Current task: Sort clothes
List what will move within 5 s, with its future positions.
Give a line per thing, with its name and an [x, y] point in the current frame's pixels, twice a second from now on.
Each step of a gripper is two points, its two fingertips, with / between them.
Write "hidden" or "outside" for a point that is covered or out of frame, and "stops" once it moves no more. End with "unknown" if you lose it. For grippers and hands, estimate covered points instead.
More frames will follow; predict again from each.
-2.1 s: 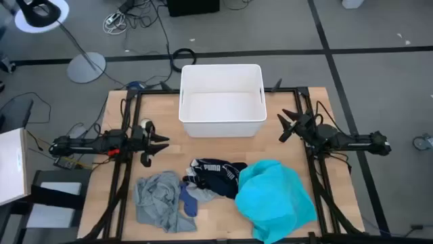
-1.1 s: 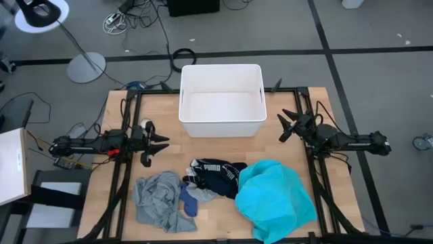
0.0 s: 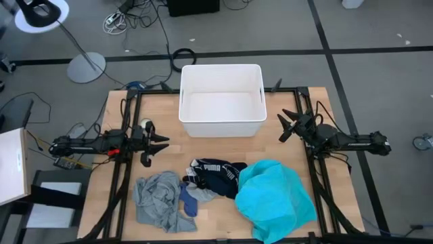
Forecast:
robot's right gripper: [278, 114]/[282, 109] [278, 114]/[282, 109] [278, 114]/[282, 109] [278, 114]/[282, 109] [278, 114]/[282, 109] [278, 114]/[282, 109] [278, 114]/[282, 110] [278, 113]/[280, 112] [276, 117]/[279, 113] [285, 113]/[287, 106] [260, 127]/[262, 119]

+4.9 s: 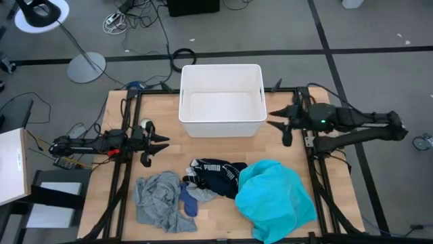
navy Puma boxer shorts: [219, 177] [219, 177] [219, 177] [219, 177] [219, 177] [219, 177] [218, 176] [217, 174] [212, 155] [202, 105] [232, 72]
robot's right gripper: [266, 122]/[267, 115] [245, 148]/[244, 140] [229, 163]/[228, 156] [222, 171]/[221, 164] [222, 175]/[222, 175] [220, 175]/[219, 171] [219, 180]/[218, 174] [214, 170]/[214, 170] [201, 136]/[201, 136] [215, 58]/[215, 58] [227, 33]/[227, 33]

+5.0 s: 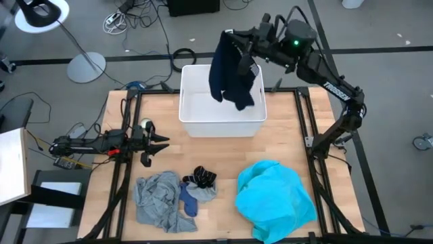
navy Puma boxer shorts: [232, 72] [240, 85] [241, 97] [233, 107] stops
black striped sock: [197, 180] [197, 180] [197, 180] [197, 180] [197, 180] [197, 180] [197, 180] [197, 180] [199, 180] [206, 146] [214, 104]
robot's left gripper: [169, 140]/[169, 145] [169, 140]/[169, 145] [169, 140]/[169, 145] [169, 140]/[169, 145] [166, 136]/[166, 142] [160, 125]/[160, 130] [180, 138]/[181, 145] [190, 166]/[190, 172] [192, 174]/[192, 178] [190, 162]/[190, 162] [201, 93]/[201, 93]
robot's right gripper: [227, 33]/[227, 33] [239, 62]/[240, 60] [240, 77]/[243, 69] [240, 80]/[243, 72] [237, 83]/[239, 76] [250, 100]/[253, 93] [265, 127]/[269, 120] [261, 154]/[265, 147] [262, 163]/[266, 156] stops

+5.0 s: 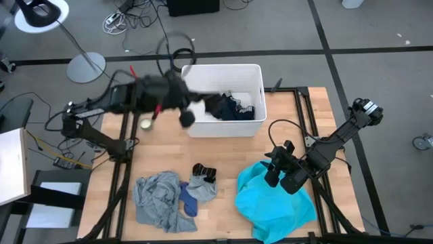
black striped sock: [214, 104] [212, 83] [212, 118] stops
black striped sock: [204, 172] [204, 172] [204, 172] [204, 172] [204, 172] [204, 172] [206, 170] [209, 163] [219, 137] [217, 98] [216, 112]
robot's left gripper: [201, 93]/[201, 93] [201, 74]/[203, 76] [204, 87]/[206, 92] [196, 124]/[197, 130] [198, 157]/[198, 163] [201, 168]/[201, 173] [201, 168]/[202, 172] [205, 161]/[205, 161] [217, 129]/[217, 129] [208, 85]/[209, 85] [204, 87]/[206, 92]
robot's right gripper: [261, 162]/[265, 155] [261, 161]/[265, 154] [261, 161]/[265, 154] [261, 161]/[265, 154] [260, 161]/[264, 154] [259, 162]/[263, 155] [259, 162]/[262, 155] [258, 162]/[262, 155] [253, 164]/[256, 156] [246, 167]/[248, 159] [247, 174]/[248, 166]

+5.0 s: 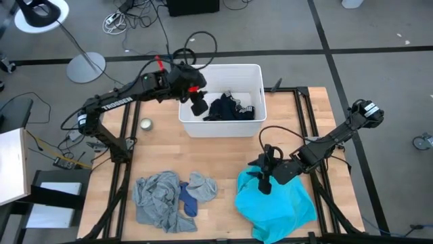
turquoise garment: [275, 199] [274, 199] [274, 199] [269, 190] [246, 148] [224, 106] [214, 77] [223, 98] [225, 107] stops
robot's left gripper: [204, 87]/[206, 92] [202, 116]/[204, 123] [200, 147]/[200, 155] [187, 160]/[188, 167] [188, 169]/[188, 175] [186, 170]/[187, 176] [186, 170]/[186, 176] [186, 170]/[186, 176] [186, 170]/[186, 176] [186, 168]/[187, 174] [188, 173]/[189, 179]
robot's right gripper: [247, 174]/[248, 166] [257, 192]/[256, 184] [257, 196]/[257, 189] [254, 186]/[254, 185] [249, 156]/[249, 156] [219, 99]/[219, 98] [223, 32]/[223, 31] [211, 82]/[211, 81] [209, 107]/[211, 104] [218, 86]/[221, 80] [244, 103]/[246, 95]

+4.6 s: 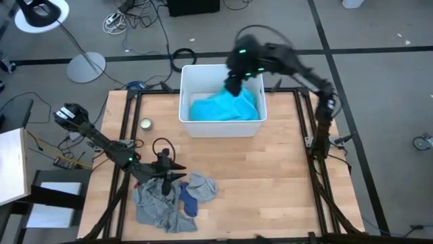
gray sock: [202, 188] [202, 188] [203, 189] [203, 186] [201, 168] [200, 144] [201, 122] [202, 97] [206, 110] [207, 115] [207, 115]
robot's left gripper: [186, 169]/[187, 175] [190, 176]/[190, 182] [198, 187]/[198, 192] [202, 191]/[202, 191] [199, 165]/[199, 165] [197, 138]/[197, 138] [198, 110]/[198, 110] [198, 79]/[198, 80] [192, 81]/[194, 88] [163, 95]/[164, 102] [169, 120]/[170, 127]
robot's right gripper: [224, 83]/[228, 76] [246, 111]/[248, 103] [254, 149]/[255, 139] [248, 178]/[250, 168] [229, 184]/[232, 176] [199, 182]/[200, 176] [183, 183]/[183, 178] [184, 185]/[184, 180] [187, 181]/[187, 176] [197, 182]/[197, 177] [200, 192]/[199, 187]

